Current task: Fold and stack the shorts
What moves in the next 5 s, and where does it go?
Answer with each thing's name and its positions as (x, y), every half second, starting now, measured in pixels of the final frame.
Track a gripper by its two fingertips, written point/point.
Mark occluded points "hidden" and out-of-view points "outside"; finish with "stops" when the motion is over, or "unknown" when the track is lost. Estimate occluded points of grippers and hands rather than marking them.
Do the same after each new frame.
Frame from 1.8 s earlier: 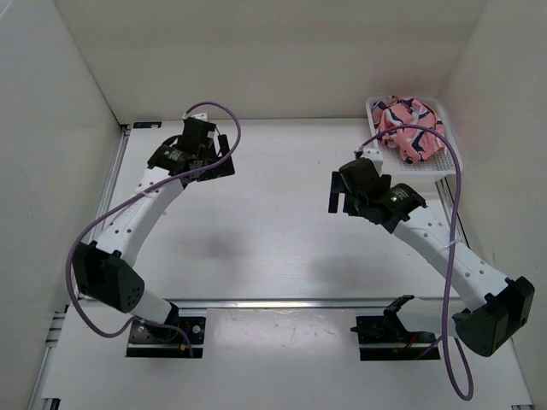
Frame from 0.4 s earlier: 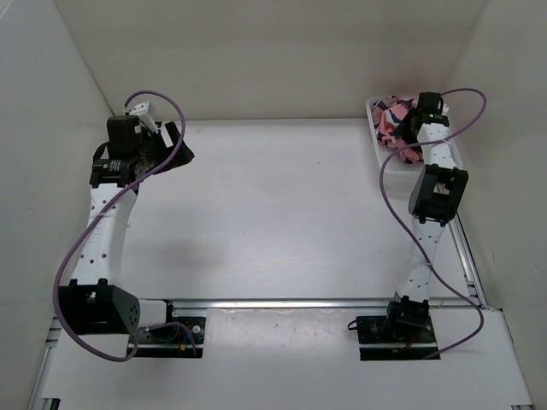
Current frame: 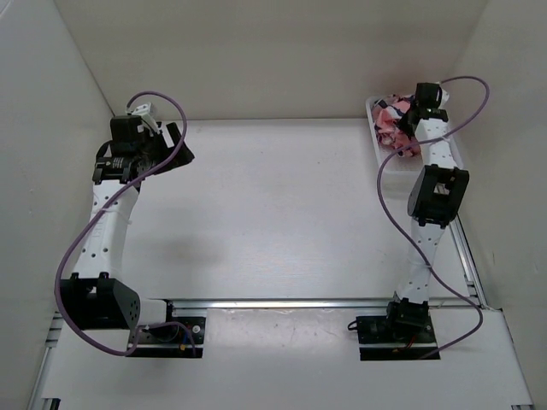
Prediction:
pink shark-print shorts: (404, 125) (355, 66) (294, 159) (279, 182) (282, 182) (264, 183) (250, 207) (248, 220) (247, 218) (244, 211) (232, 213)
robot's left gripper: (165, 164)/(192, 155) (145, 156)/(173, 143) (157, 168)/(180, 157) (203, 193)/(228, 184) (223, 189)/(223, 189) (200, 145)/(200, 145) (185, 120)/(211, 110) (206, 209)/(230, 202) (242, 283)/(271, 280) (246, 271)/(246, 271) (214, 189)/(214, 189)
robot's right gripper: (403, 129)/(403, 129) (370, 39)/(370, 39) (338, 183)/(345, 184) (331, 203)/(357, 213) (323, 213)/(335, 223) (322, 184)/(322, 184) (332, 189)/(341, 191) (322, 210)/(345, 216) (337, 213)/(358, 222) (344, 213)/(364, 224) (317, 225)/(338, 230)

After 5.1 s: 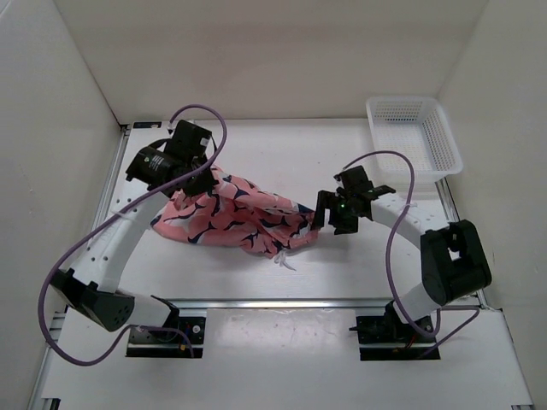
pink shark-print shorts: (229, 214) (217, 213) (238, 166) (268, 179) (268, 201) (268, 204) (268, 202) (272, 174) (266, 194) stops
robot's left gripper: (211, 187)/(211, 187) (190, 181)/(190, 181) (170, 103)/(170, 103) (176, 189)/(193, 181) (168, 232)/(190, 217) (196, 274)/(219, 257) (210, 265)/(210, 265) (204, 192)/(204, 192) (183, 235)/(186, 232) (159, 238)/(178, 218) (179, 260)/(196, 240)
robot's right gripper: (312, 228)/(334, 232) (300, 220)/(300, 220) (324, 87)/(324, 87) (346, 202)/(359, 204) (345, 230)/(366, 239) (330, 238)/(342, 256) (331, 241)/(335, 250) (345, 169)/(345, 169) (325, 247)/(349, 255) (323, 247)/(333, 267) (323, 247)/(323, 248)

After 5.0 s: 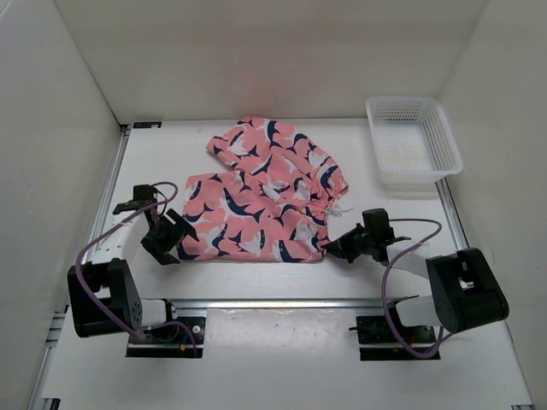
pink shark-print shorts: (265, 196) (267, 190) (275, 195) (275, 199) (276, 199) (279, 180) (283, 203) (271, 214) (287, 204) (295, 204) (295, 204)
robot's left gripper: (179, 260)/(197, 240) (194, 254)/(194, 254) (191, 248)/(193, 246) (180, 260)/(200, 240) (195, 256)/(198, 253) (190, 205)/(190, 205) (181, 225)/(181, 225) (208, 171)/(208, 171) (249, 140)/(249, 140) (229, 141)/(255, 135) (204, 182)/(229, 176)
robot's right gripper: (323, 247)/(323, 247) (337, 223)/(337, 223) (341, 246)/(346, 252) (339, 250)/(350, 268) (336, 255)/(338, 259) (348, 215)/(348, 215) (359, 238)/(359, 238) (361, 239)/(361, 239) (372, 232)/(372, 232) (368, 221)/(388, 240) (360, 231)/(379, 250)

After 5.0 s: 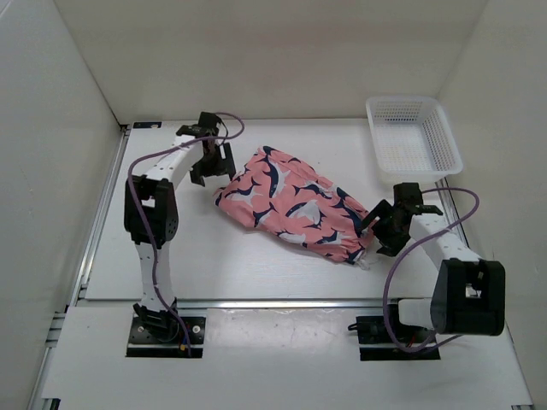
pink shark-print shorts: (295, 204) (294, 200) (279, 224) stops
robot's left gripper: (206, 185)/(231, 179) (228, 195)/(228, 195) (189, 240)/(214, 228) (194, 213)/(215, 206) (204, 206)/(225, 200) (199, 215)/(224, 209) (213, 204)/(226, 201) (217, 199)/(217, 199) (206, 185)/(214, 182) (195, 205)/(217, 198) (209, 223)/(218, 220)
robot's right gripper: (359, 231)/(377, 250) (361, 231)/(361, 231) (343, 219)/(366, 228) (368, 220)/(383, 228) (349, 246)/(365, 262) (359, 238)/(361, 240) (363, 236)/(363, 236) (365, 236)/(365, 236) (363, 233)/(370, 239) (357, 227)/(374, 241) (364, 231)/(364, 231)

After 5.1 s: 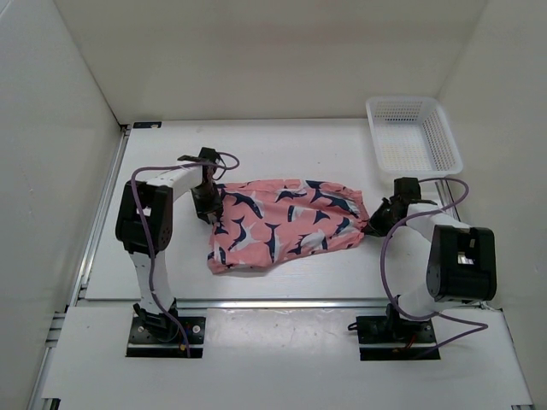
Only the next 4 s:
pink shark-print shorts: (281, 223) (279, 220) (257, 228) (252, 230) (249, 232) (248, 232) (249, 230) (259, 216) (269, 202)
robot's left gripper: (209, 222)/(218, 220) (209, 225)/(221, 222) (213, 228)/(222, 225) (199, 220)/(221, 208) (178, 196)/(201, 181) (208, 217)/(219, 213) (218, 222)/(223, 221) (231, 187)/(253, 182) (195, 163)/(225, 153)
robot's right gripper: (365, 231)/(365, 231) (352, 191)/(352, 191) (262, 193)/(262, 193) (237, 216)/(237, 216) (213, 241)/(231, 225) (274, 201)/(275, 201) (273, 228)/(273, 228) (283, 202)/(305, 203) (334, 165)/(366, 171)

